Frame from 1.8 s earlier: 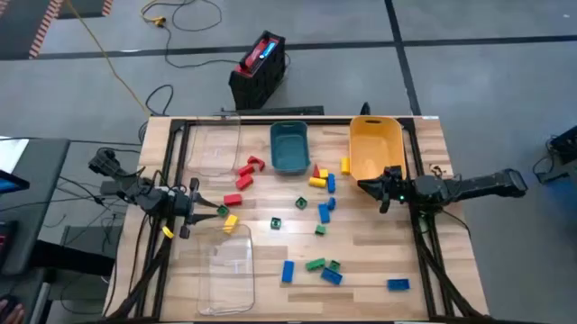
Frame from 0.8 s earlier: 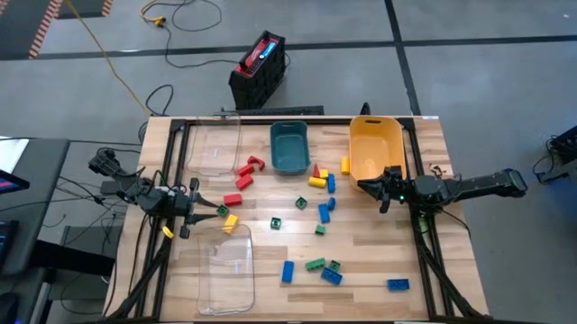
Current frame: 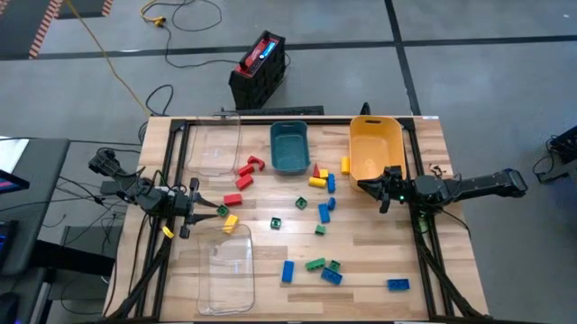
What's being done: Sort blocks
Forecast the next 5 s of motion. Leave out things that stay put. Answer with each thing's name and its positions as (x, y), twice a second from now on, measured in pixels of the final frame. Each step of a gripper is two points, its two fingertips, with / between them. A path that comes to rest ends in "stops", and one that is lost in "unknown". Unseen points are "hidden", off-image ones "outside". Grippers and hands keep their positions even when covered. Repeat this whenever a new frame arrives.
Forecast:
robot's left gripper: (220, 209)/(219, 217) (220, 209)/(219, 217) (220, 208)/(219, 215) (220, 208)/(219, 215) (219, 203)/(218, 210) (217, 189)/(218, 196) (224, 190)/(226, 199) (226, 193)/(227, 202) stops
robot's right gripper: (357, 184)/(358, 182) (357, 184)/(358, 182) (357, 184)/(358, 182) (357, 183)/(358, 181) (358, 192)/(358, 189) (341, 218)/(341, 212) (328, 214)/(329, 198) (327, 211)/(329, 195) (329, 210)/(332, 195) (335, 212)/(335, 196) (343, 215)/(338, 200)

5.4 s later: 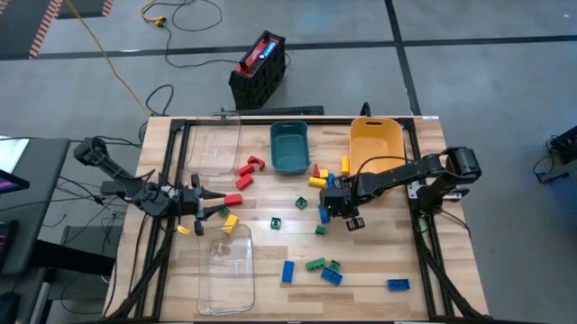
small blue block: hidden hidden (300, 170) hidden hidden (283, 164) stops
robot's right gripper: (343, 211)/(340, 203) (337, 207)/(337, 206) (303, 171)/(303, 169) (288, 151)/(289, 149) (292, 151)/(293, 147) (293, 155)/(297, 143) (295, 151)/(299, 138) (295, 186)/(299, 171) (300, 229)/(307, 214) (303, 243)/(310, 228) (299, 256)/(304, 241)

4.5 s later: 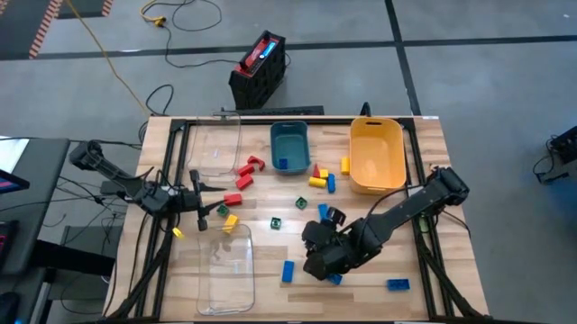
robot's left gripper: (227, 189)/(228, 198) (227, 188)/(229, 197) (227, 187)/(228, 196) (227, 188)/(229, 197) (227, 201)/(227, 210) (222, 195)/(223, 204) (222, 195)/(222, 204) (222, 195)/(222, 204) (222, 195)/(222, 204) (219, 179)/(222, 188) (216, 163)/(220, 171)
robot's right gripper: (303, 243)/(310, 228) (299, 256)/(304, 241) (295, 267)/(298, 251) (291, 276)/(293, 260) (293, 280)/(284, 266) (296, 271)/(283, 262) (303, 268)/(292, 257) (311, 271)/(305, 257) (312, 266)/(308, 253) (315, 241)/(314, 236) (316, 187)/(316, 182)

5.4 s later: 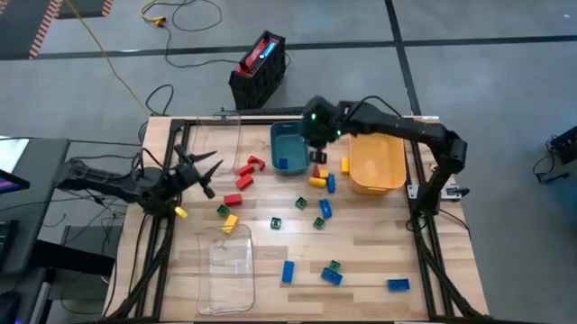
long green block: hidden (289, 134) (294, 138) (316, 144) (349, 150) (366, 160) (360, 171) hidden (360, 171) stops
robot's left gripper: (218, 151)/(223, 158) (213, 144)/(219, 151) (210, 141)/(216, 147) (214, 142)/(221, 149) (218, 145)/(224, 152) (223, 151)/(228, 158) (227, 158)/(231, 165) stops
robot's right gripper: (304, 144)/(304, 139) (288, 138)/(289, 133) (291, 147)/(291, 142) (307, 142)/(307, 137) (359, 150)/(362, 147) (362, 161)/(369, 153) (351, 158)/(358, 148) (326, 203)/(325, 191) (321, 225)/(314, 211) (326, 225)/(316, 214) (316, 212)/(313, 207)

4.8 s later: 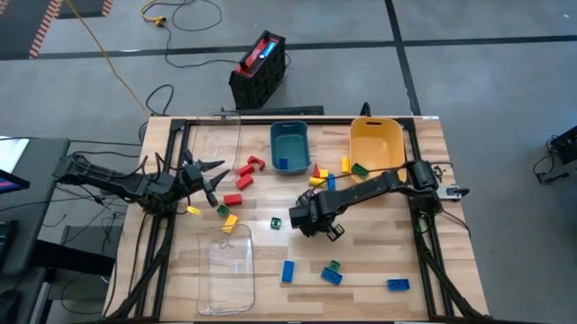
robot's left gripper: (225, 161)/(229, 169) (223, 157)/(228, 165) (227, 158)/(232, 166) (234, 154)/(238, 163) (240, 163)/(243, 172) stops
robot's right gripper: (320, 218)/(317, 213) (320, 207)/(318, 202) (320, 182)/(319, 177) (355, 139)/(360, 134) (371, 154)/(376, 149) (366, 154)/(371, 149) (363, 157)/(370, 148) (338, 149)/(343, 137) (307, 198)/(305, 184) (305, 206)/(297, 193) (306, 205)/(299, 197)

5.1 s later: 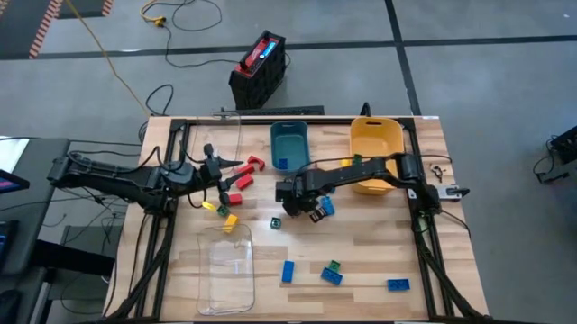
small green block: hidden hidden (348, 159) (356, 145) hidden hidden hidden hidden (360, 144) stops
robot's left gripper: (244, 163)/(247, 171) (244, 164)/(247, 173) (245, 154)/(249, 163) (244, 141)/(248, 149) (259, 145)/(262, 154) (263, 157)/(265, 166) (265, 168)/(266, 177) (265, 170)/(266, 179) (263, 167)/(265, 176) (258, 165)/(259, 174) (239, 172)/(240, 181)
robot's right gripper: (304, 202)/(300, 196) (331, 174)/(331, 168) (345, 164)/(349, 159) (359, 142)/(364, 138) (374, 145)/(378, 143) (361, 148)/(371, 141) (358, 138)/(367, 130) (330, 177)/(336, 166) (322, 220)/(324, 208) (319, 227)/(321, 212) (295, 229)/(294, 213)

